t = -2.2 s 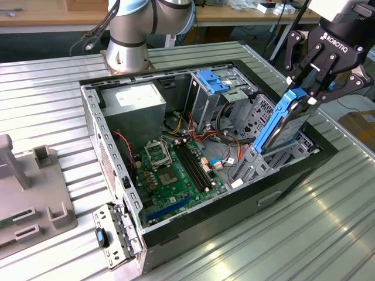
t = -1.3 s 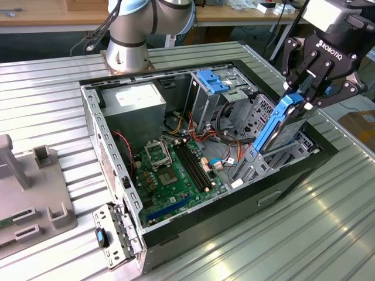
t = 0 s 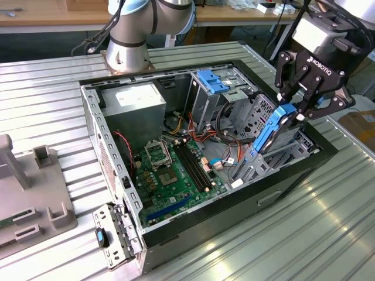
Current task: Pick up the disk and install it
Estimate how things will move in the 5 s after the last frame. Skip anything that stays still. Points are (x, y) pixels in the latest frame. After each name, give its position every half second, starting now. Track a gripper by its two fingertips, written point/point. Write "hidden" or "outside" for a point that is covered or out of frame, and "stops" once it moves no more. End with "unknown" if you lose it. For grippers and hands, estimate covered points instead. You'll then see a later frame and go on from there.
hard disk in blue caddy: (284, 129) (283, 131) (280, 134) (277, 139) (272, 144) (268, 149) (264, 155) (262, 158) stops
gripper: (280, 111)/(290, 122) (280, 113)/(289, 123) (276, 118)/(286, 128) (273, 123)/(283, 133) (271, 127)/(280, 137) stops

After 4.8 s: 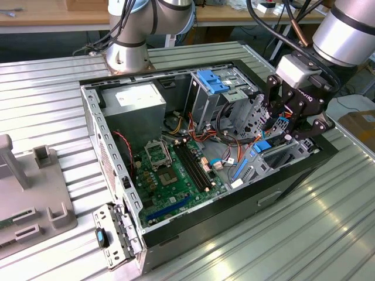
gripper: (269, 127)/(280, 140) (270, 126)/(281, 139) (274, 125)/(285, 137) (274, 125)/(286, 137) (274, 125)/(286, 137) (274, 124)/(286, 137) (275, 124)/(287, 136) (276, 124)/(287, 136) (278, 120)/(290, 132) (282, 114)/(295, 127) (282, 114)/(295, 126)

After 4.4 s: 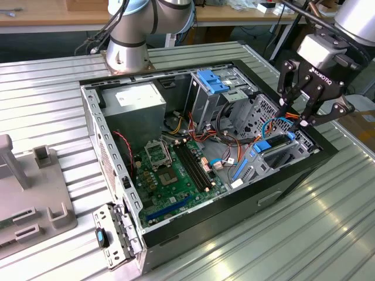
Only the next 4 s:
gripper: (282, 114)/(295, 127) (282, 114)/(295, 126) (283, 113)/(295, 125) (291, 109)/(304, 121) (294, 107)/(307, 119) (297, 106)/(310, 117) (303, 104)/(316, 115) stops

